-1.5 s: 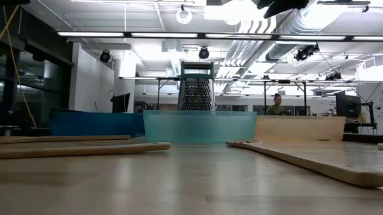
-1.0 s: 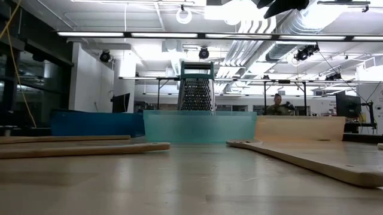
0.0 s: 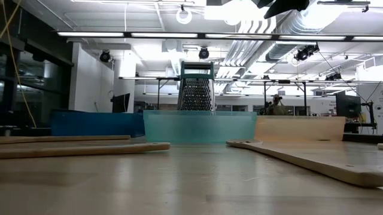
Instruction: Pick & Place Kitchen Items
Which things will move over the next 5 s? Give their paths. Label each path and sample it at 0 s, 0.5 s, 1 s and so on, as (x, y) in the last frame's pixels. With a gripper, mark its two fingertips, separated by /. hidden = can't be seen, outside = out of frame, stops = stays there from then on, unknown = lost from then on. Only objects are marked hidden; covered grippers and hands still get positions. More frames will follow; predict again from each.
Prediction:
grey serving spoon with black handle: hidden hidden hidden hidden hidden (86, 45) (114, 49) (113, 47) (108, 60) (106, 75) (104, 89)
wooden cutting board: (69, 150) (74, 150) (79, 150) (83, 150) stops
robot's left gripper: outside outside outside outside (11, 30)/outside (112, 55)/(110, 58) (137, 54)/(138, 57) (129, 41)/(131, 44) (119, 57)/(121, 59) (127, 79)/(128, 82) (117, 94)/(118, 97)
robot's right gripper: (259, 9)/(264, 18) (259, 8)/(264, 18) (259, 9)/(264, 18) (259, 9)/(264, 18) (259, 9)/(264, 18) (259, 9)/(264, 18) (259, 11)/(264, 19) (263, 16)/(269, 22) (264, 18)/(271, 22) stops

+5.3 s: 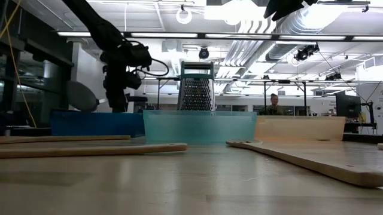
grey serving spoon with black handle: (103, 98) (97, 105) hidden hidden hidden hidden hidden hidden hidden hidden hidden
robot's left gripper: (114, 99)/(114, 102) (107, 107)/(107, 110) (110, 110)/(110, 116) (109, 107)/(109, 113) (111, 104)/(113, 107) (110, 90)/(113, 89) (103, 80)/(105, 78) (73, 99)/(76, 99) (49, 115)/(54, 117) (48, 128)/(54, 131) (36, 144)/(41, 147)

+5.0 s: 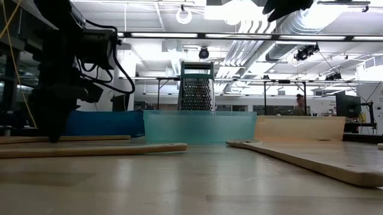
wooden spatula: (60, 139) (59, 139) (58, 139) (59, 130) (75, 101) (116, 95) (157, 88) (192, 81) (201, 80) (202, 93) (190, 105)
translucent teal bin: (200, 127) (200, 127) (200, 127) (201, 127) (208, 127) (212, 127) (216, 127) (220, 127) (223, 128) (216, 128) (199, 127)
robot's left gripper: (36, 144)/(41, 147) (35, 145)/(37, 146) (32, 146)/(34, 147) (43, 131)/(44, 132) (82, 93)/(83, 92) (135, 64)/(136, 62) (178, 66)/(180, 65) (192, 82)/(195, 82) (210, 56)/(213, 55) (210, 91)/(213, 90) (192, 103)/(194, 102)
robot's right gripper: (263, 15)/(268, 22) (263, 15)/(268, 22) (263, 14)/(268, 21) (269, 8)/(273, 18) (274, 2)/(277, 13) (274, 2)/(277, 13) (272, 4)/(278, 14) (270, 6)/(277, 15) (269, 9)/(276, 18) stops

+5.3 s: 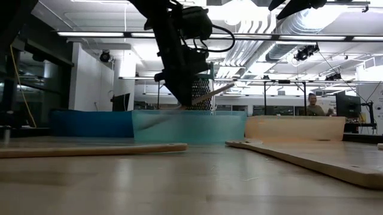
wooden spatula: (185, 107) (181, 112) (178, 118) (177, 134) stops
translucent teal bin: (189, 127) (181, 127) stops
robot's left gripper: (186, 104)/(189, 104) (181, 108)/(184, 109) (177, 111)/(183, 112) (174, 108)/(182, 109) (170, 76)/(177, 77) (176, 50)/(179, 47) (168, 44)/(167, 38) (168, 36)/(166, 30) stops
robot's right gripper: (270, 11)/(277, 19) (270, 11)/(277, 19) (270, 11)/(277, 19) (275, 15)/(282, 23) (283, 21)/(293, 30) (295, 35)/(313, 46) (328, 47)/(361, 54) outside outside outside outside

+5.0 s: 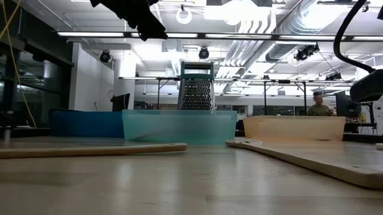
wooden spatula: (380, 146) (375, 148) (371, 149) (368, 148) (368, 148) (367, 148) (365, 148) (362, 145) (338, 123) (291, 81) (249, 44)
robot's left gripper: (167, 37)/(165, 30) (167, 37)/(164, 30) (166, 37)/(164, 31) (166, 38)/(164, 30) (166, 38)/(164, 31) (165, 39)/(162, 32) (164, 39)/(162, 32) (165, 39)/(162, 32) (165, 39)/(162, 32) (176, 29)/(176, 21) (200, 13)/(200, 3)
robot's right gripper: outside outside outside outside outside outside outside outside (351, 125)/(360, 128) (282, 71)/(286, 75) (236, 31)/(239, 35)

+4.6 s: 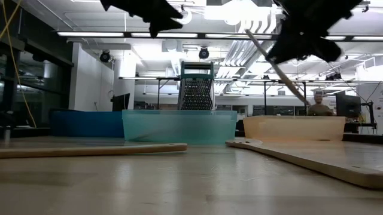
wooden spatula: (278, 70) (238, 35) (226, 33) (211, 34) (205, 35) (204, 36) (202, 38) (197, 44) (182, 62) (168, 76) (172, 85)
robot's left gripper: (181, 26)/(182, 17) (204, 12)/(205, 1) (207, 8)/outside (205, 11)/outside (205, 11)/outside (207, 7)/outside (207, 3)/outside (207, 10)/(207, 4) (196, 37)/(199, 33) (192, 58)/(195, 56) (195, 70)/(198, 68)
robot's right gripper: (268, 61)/(271, 64) (232, 24)/(234, 27) (222, 19)/(224, 22) (207, 23)/(208, 27) (202, 26)/(203, 30) (200, 25)/(201, 30) (200, 25)/(200, 29) (204, 27)/(206, 42) (226, 45)/(232, 57) (231, 52)/(237, 62) (241, 65)/(250, 74)

